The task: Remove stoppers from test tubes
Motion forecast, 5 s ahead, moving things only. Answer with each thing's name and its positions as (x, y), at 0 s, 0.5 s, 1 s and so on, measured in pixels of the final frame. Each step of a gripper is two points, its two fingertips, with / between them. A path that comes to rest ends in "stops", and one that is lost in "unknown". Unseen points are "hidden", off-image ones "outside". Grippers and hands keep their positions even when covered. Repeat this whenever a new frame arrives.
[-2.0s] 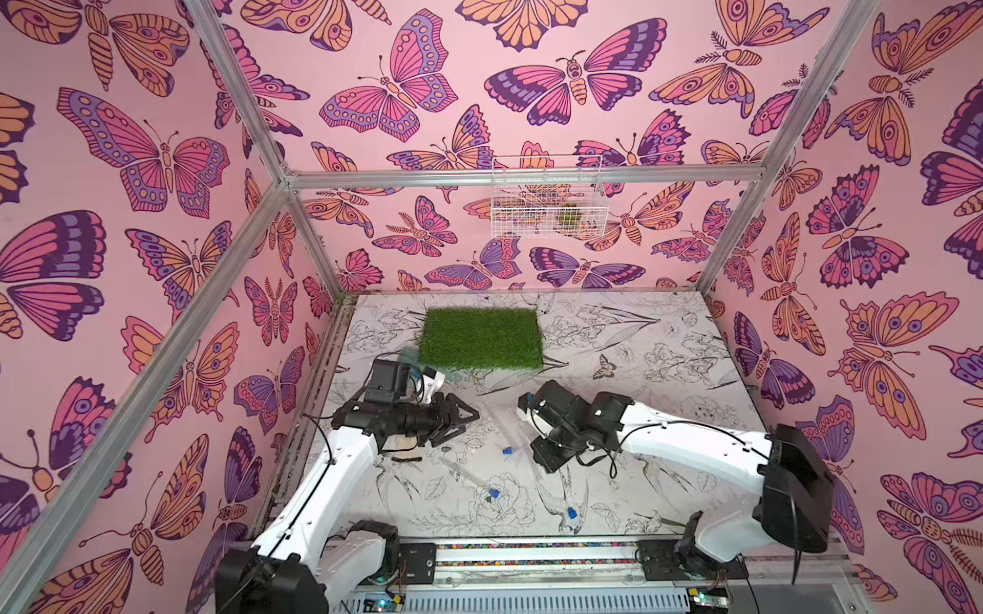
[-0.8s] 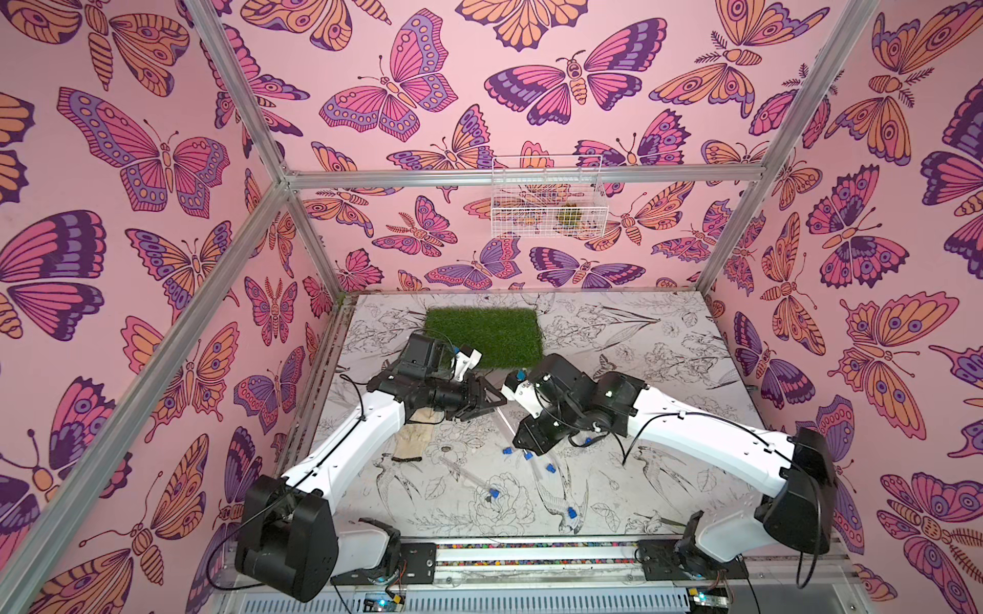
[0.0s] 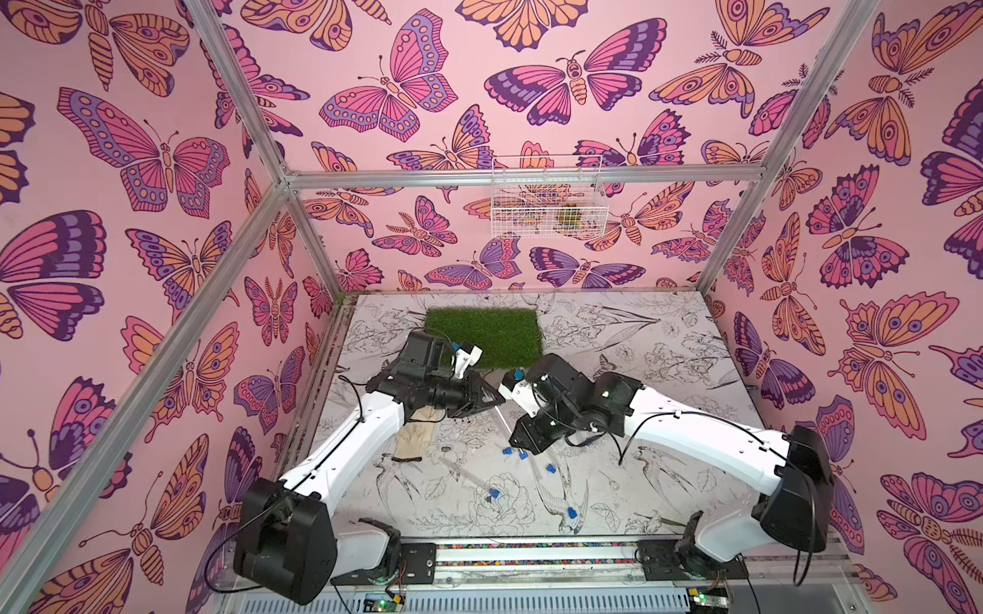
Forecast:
clear test tube: (507, 427) (505, 425) (504, 411) (504, 404) (504, 398) stops
blue stopper: (522, 453) (521, 451) (525, 431) (527, 418) (528, 409) (528, 403) stops
robot's left gripper: (502, 402)/(505, 400) (500, 401)/(503, 399) (491, 391)/(494, 387) (486, 390)/(488, 385) stops
robot's right gripper: (511, 443)/(515, 440) (513, 435)/(530, 423) (540, 420)/(562, 416) (532, 410)/(548, 415) (528, 412)/(539, 418) (525, 406)/(531, 411) (525, 405)/(530, 409) stops

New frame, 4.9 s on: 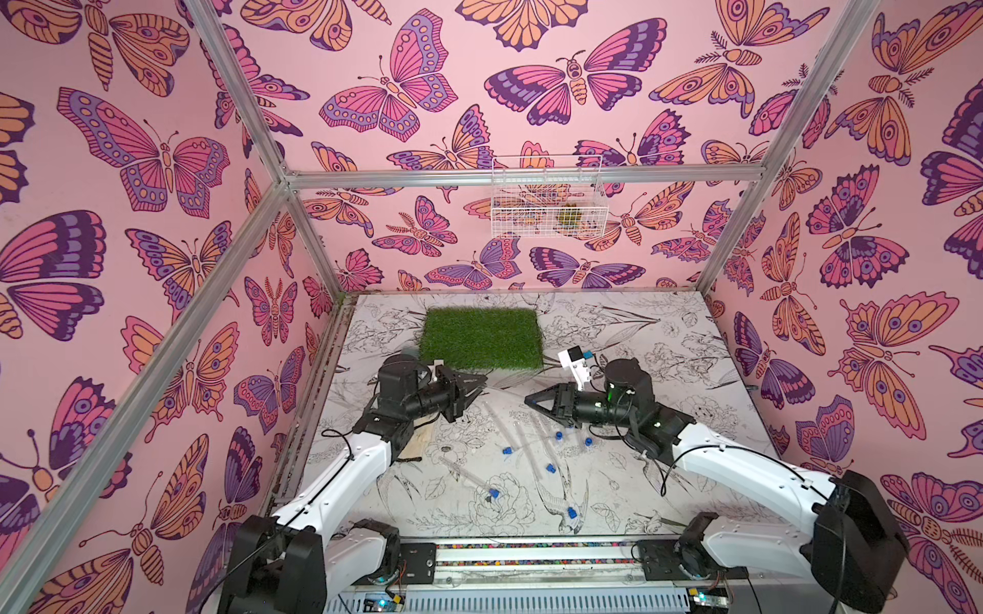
clear test tube: (504, 391) (504, 391) (502, 391) (493, 393) (490, 405) (484, 441) (478, 450) (479, 457) stops
robot's left gripper: (486, 384)/(486, 379) (485, 384)/(486, 379) (484, 388)/(484, 383) (472, 383)/(472, 378) (474, 393)/(475, 388) (469, 421)/(472, 417) (467, 428)/(470, 425) (467, 433)/(470, 430) (467, 436)/(470, 432) (466, 440)/(469, 436) (474, 446)/(477, 442)
robot's right gripper: (526, 400)/(529, 403) (526, 400)/(528, 402) (527, 403)/(529, 405) (542, 408)/(544, 409) (548, 415)/(551, 416) (536, 419)/(540, 419) (526, 437)/(530, 436) (522, 451)/(526, 449) (519, 464)/(523, 460) (520, 477)/(524, 472) (521, 480)/(525, 475)

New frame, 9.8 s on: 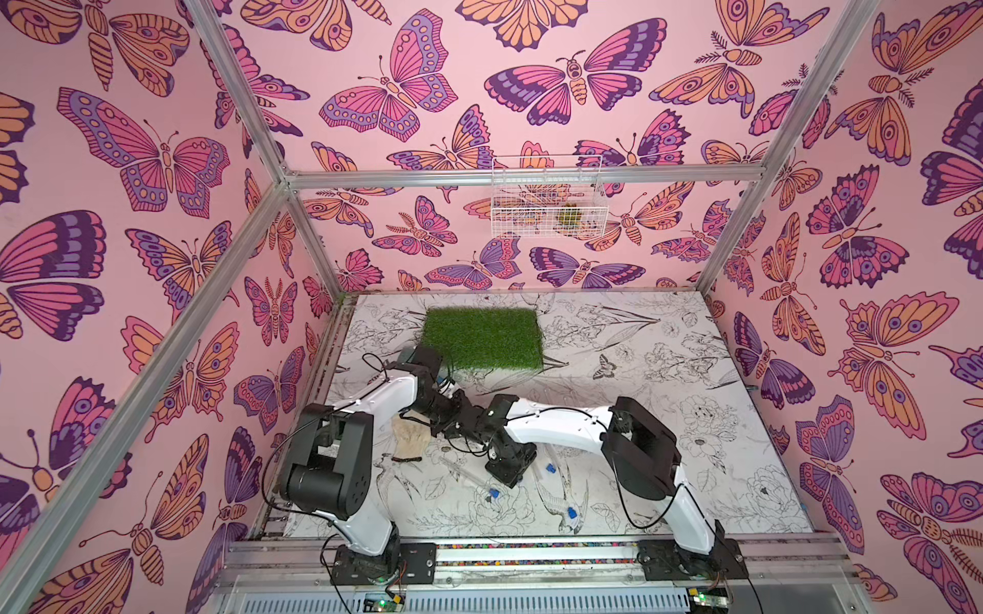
robot's left gripper: (474, 435)/(484, 426) (475, 433)/(486, 423) (476, 428)/(487, 418) (464, 420)/(474, 408) (455, 417)/(466, 405) (439, 422)/(454, 415) (407, 422)/(431, 422) (397, 422)/(422, 421) stops
robot's right gripper: (510, 484)/(522, 468) (510, 482)/(523, 465) (510, 477)/(524, 460) (509, 463)/(525, 446) (501, 456)/(519, 440) (503, 483)/(512, 457) (489, 503)/(495, 480) (472, 494)/(479, 474) (475, 490)/(484, 473) stops

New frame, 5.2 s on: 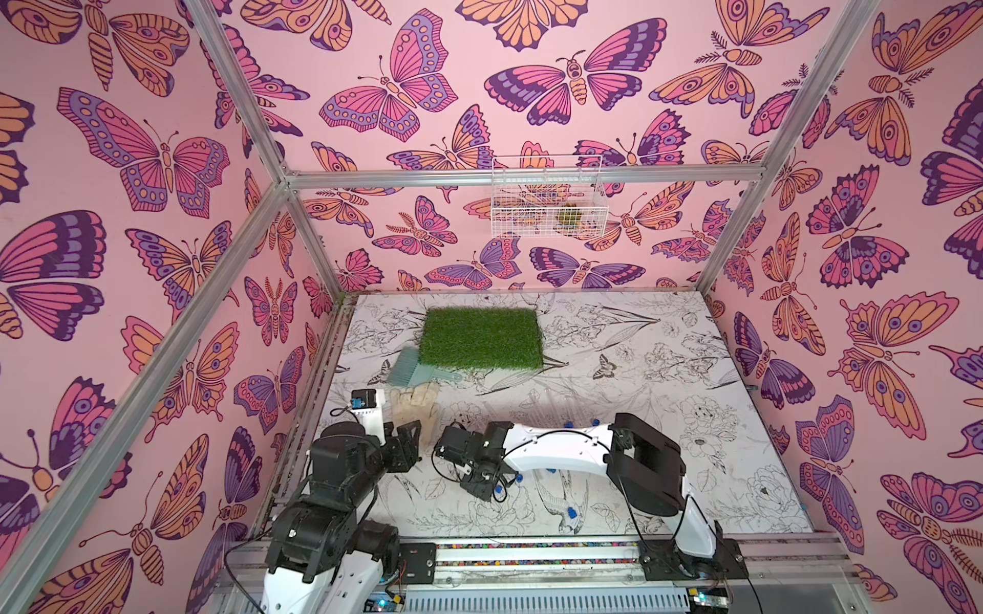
clear test tube: (472, 477) (477, 472) (519, 452) (564, 432) (585, 420) (582, 415) (570, 412) (564, 409) (560, 407) stops
blue stopper: (498, 491) (503, 485) hidden hidden hidden (597, 439) (584, 435) (577, 433) (571, 432) stops
robot's left gripper: (393, 424)/(419, 423) (393, 424)/(419, 422) (396, 424)/(422, 421) (448, 407)/(468, 395) (520, 404)/(542, 387) (534, 388)/(547, 370) (536, 382)/(545, 365) (550, 395)/(562, 377) (556, 390)/(562, 382) stops
robot's right gripper: (479, 482)/(482, 477) (483, 478)/(486, 473) (485, 442)/(489, 438) (552, 423)/(557, 420) (600, 415)/(605, 415) (586, 417)/(590, 416) (572, 417)/(576, 416) (563, 413)/(567, 412) (561, 409)/(564, 409) (554, 411)/(558, 410) (553, 412)/(556, 411)

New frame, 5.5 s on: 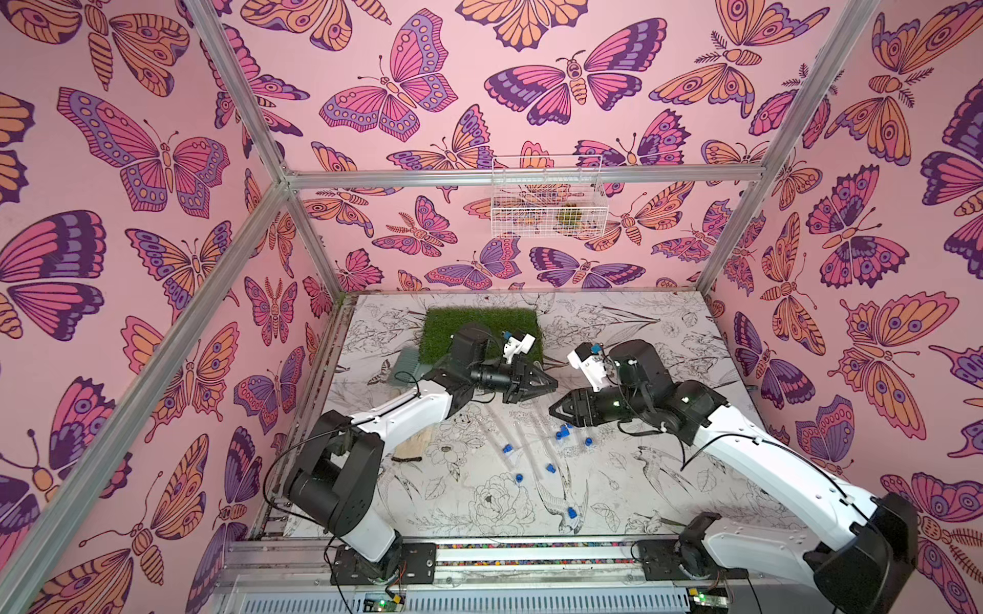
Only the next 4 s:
clear test tube: (553, 405) (545, 393) (536, 381) (524, 381) (512, 387) (505, 390) stops
blue stopper: (564, 430) (558, 417) (553, 402) (544, 396) (535, 397) (528, 398) stops
robot's left gripper: (556, 388)/(558, 386) (548, 382)/(550, 379) (533, 365)/(535, 362) (517, 363)/(519, 359) (503, 377)/(504, 372) (492, 378)/(493, 373) stops
robot's right gripper: (550, 411)/(563, 408) (565, 393)/(582, 391) (565, 390)/(581, 392) (563, 383)/(577, 389) (553, 384)/(564, 392) (540, 388)/(550, 398) (527, 392)/(534, 400) (523, 392)/(529, 400) (520, 399)/(526, 406)

